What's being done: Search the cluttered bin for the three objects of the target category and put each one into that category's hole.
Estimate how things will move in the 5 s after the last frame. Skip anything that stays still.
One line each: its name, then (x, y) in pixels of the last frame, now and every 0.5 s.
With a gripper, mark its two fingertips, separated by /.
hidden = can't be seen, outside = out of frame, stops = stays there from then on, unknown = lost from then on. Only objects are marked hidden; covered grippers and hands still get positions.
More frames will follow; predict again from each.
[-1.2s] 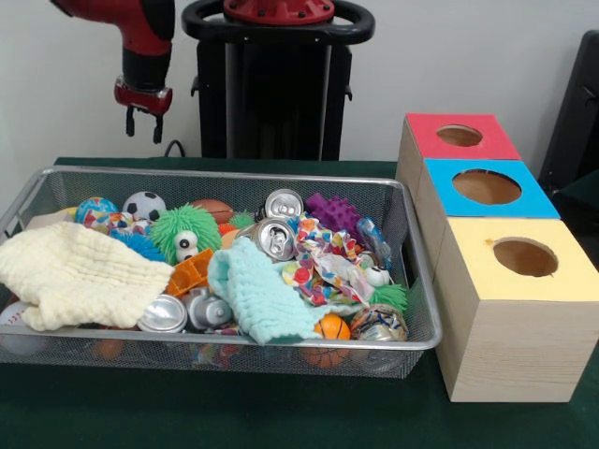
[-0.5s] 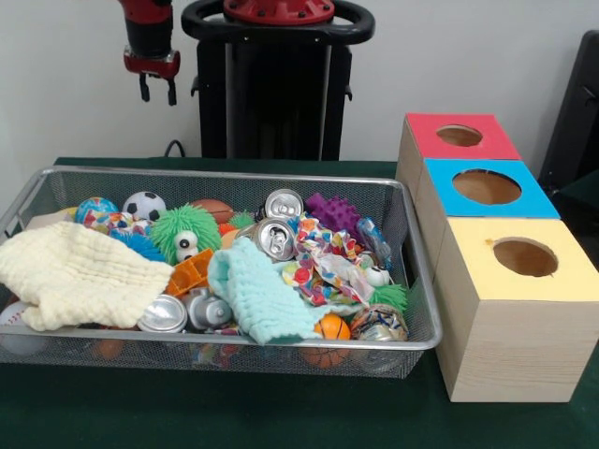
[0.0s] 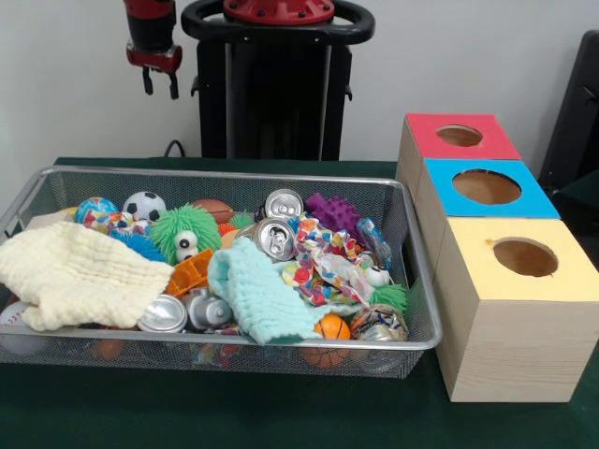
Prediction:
gripper: (170, 96)/(151, 92) (172, 92)/(153, 89) (175, 87)/(156, 84) (176, 87)/(157, 85) (172, 92)/(153, 88) (164, 102)/(145, 97) (158, 114)/(139, 108) (153, 123)/(133, 116) (154, 129)/(135, 122) (154, 139)/(134, 132) (152, 149)/(132, 141)

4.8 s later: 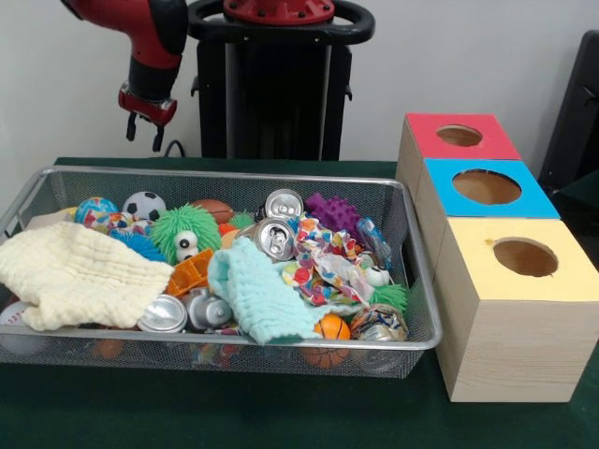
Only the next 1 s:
gripper: (151, 146)/(131, 138) (154, 154)/(134, 145) (159, 169)/(138, 161)

